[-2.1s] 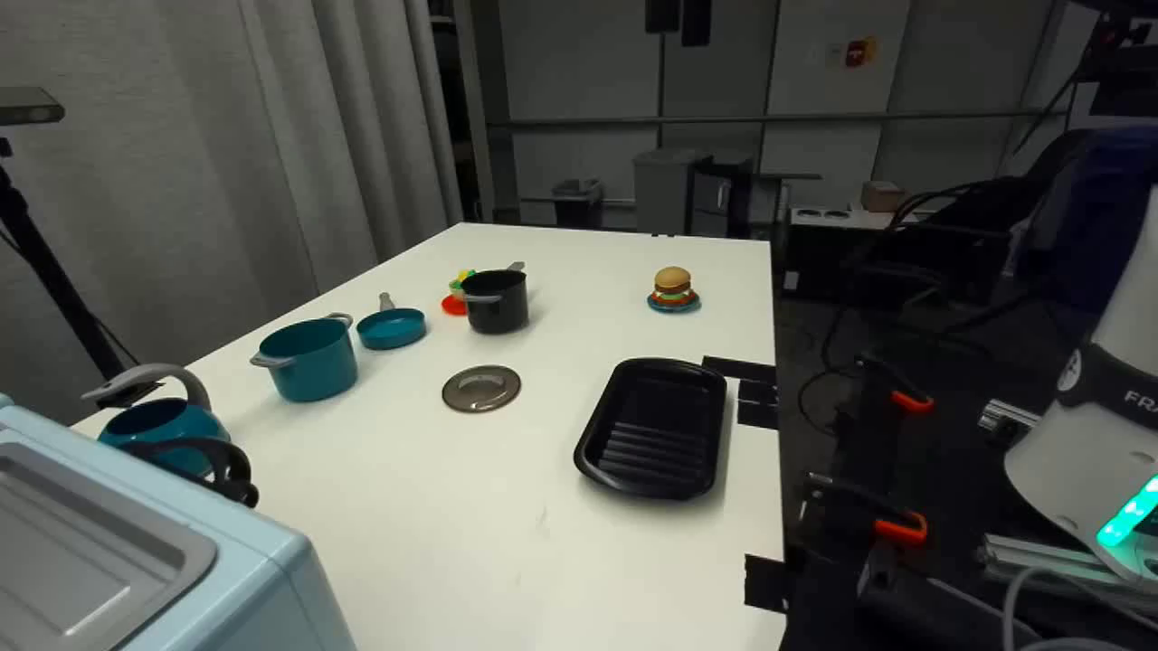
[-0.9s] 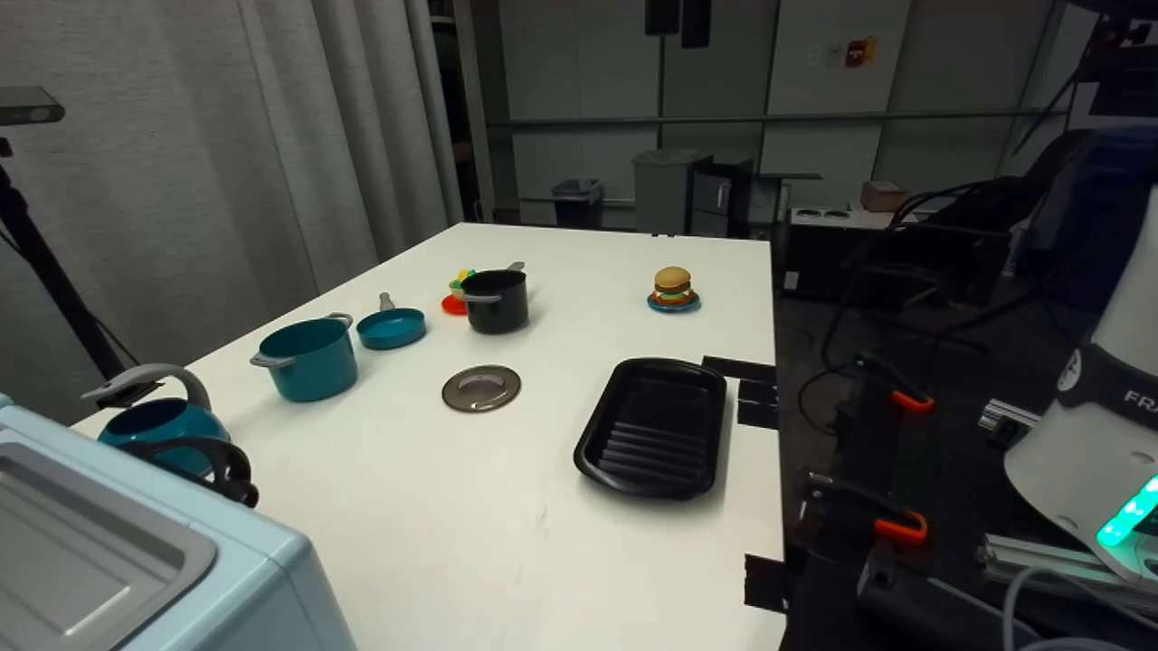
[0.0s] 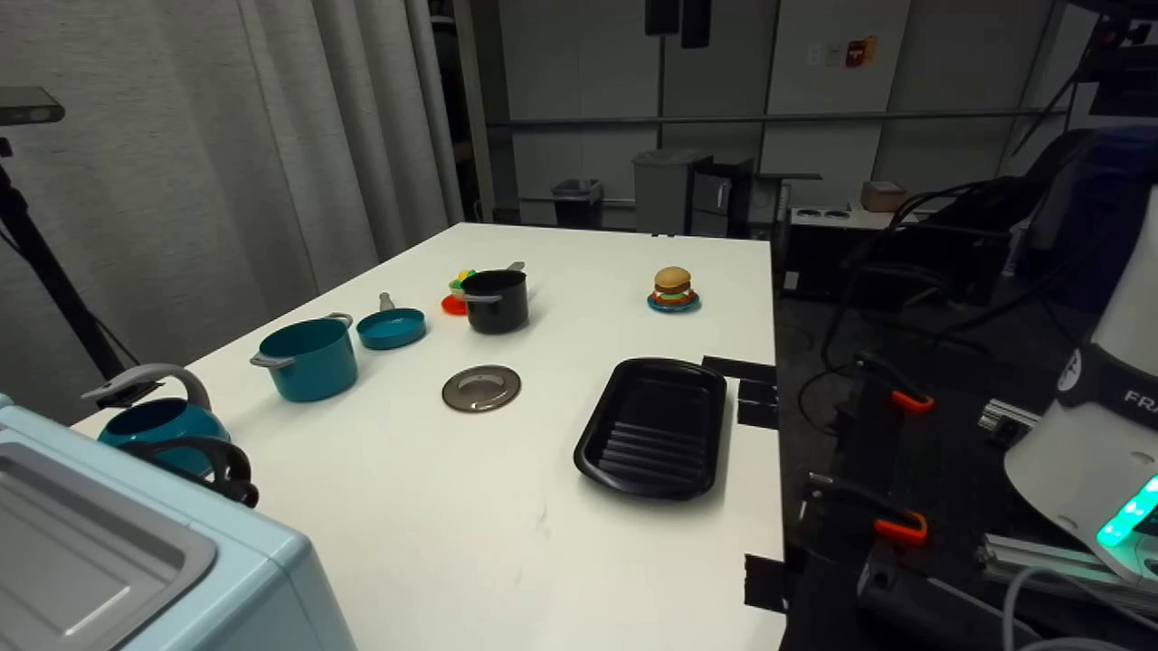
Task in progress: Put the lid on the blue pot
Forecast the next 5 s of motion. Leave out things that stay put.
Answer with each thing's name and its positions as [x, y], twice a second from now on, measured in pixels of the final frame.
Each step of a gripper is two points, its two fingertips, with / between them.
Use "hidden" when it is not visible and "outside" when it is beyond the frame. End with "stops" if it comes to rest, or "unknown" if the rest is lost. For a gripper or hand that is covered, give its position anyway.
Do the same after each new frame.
gripper: [694, 44]/[663, 34] [694, 44]/[663, 34] [609, 145]/[567, 163] [586, 135]/[552, 159] [550, 147]/[526, 169] [531, 169]/[509, 191] [530, 172]/[508, 194] [525, 207]/[501, 229] [485, 296]/[462, 326] [478, 301]/[455, 332] [487, 290]/[469, 322]

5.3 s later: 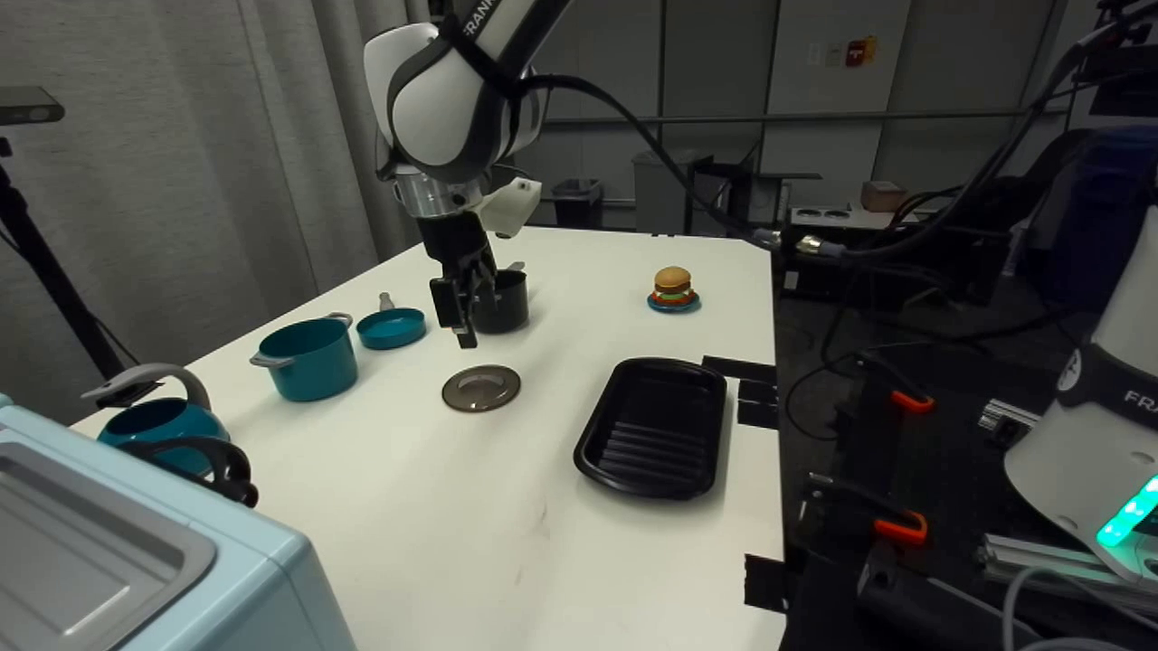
gray transparent pot lid: [481, 387] [481, 387] [481, 387] [481, 387] [481, 387] [480, 384] [480, 381] [476, 372] [462, 349] [449, 333] [440, 327]
gripper: [489, 310]/[471, 343] [487, 312]/[468, 346] [495, 326]/[477, 360] [505, 334]/[488, 368] [494, 348]/[476, 383] [486, 362]/[472, 389] [476, 369]/[473, 375] [477, 364]/[473, 369] [460, 336]/[456, 341] [444, 315]/[439, 320] [443, 314]/[438, 319]

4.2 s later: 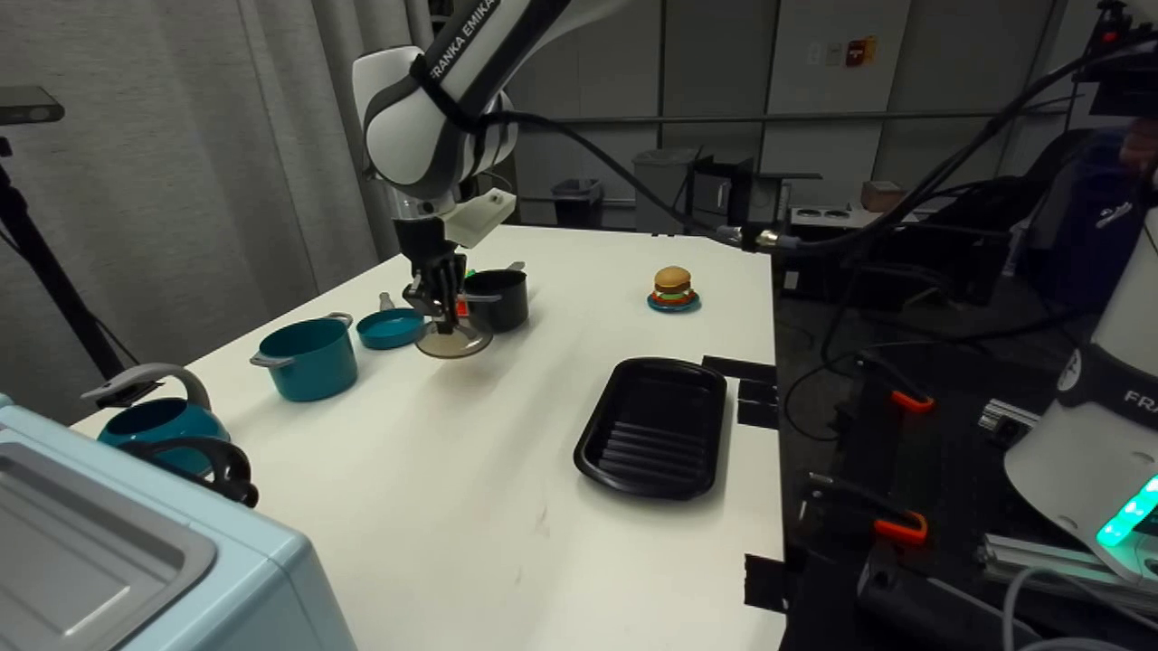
gray transparent pot lid: [454, 336] [445, 331] [436, 325] [420, 318] [379, 307] [349, 303] [322, 314] [307, 321] [305, 324] [305, 329] [306, 335]
gripper: [452, 325]/[448, 330] [443, 314]/[438, 319] [444, 315]/[439, 320] [422, 302]/[417, 307] [379, 294]/[373, 299] [351, 287]/[345, 291] [327, 291]/[320, 296] [306, 313]/[299, 318] [308, 317]/[301, 322] [316, 306]/[295, 321] [327, 295]/[284, 325]

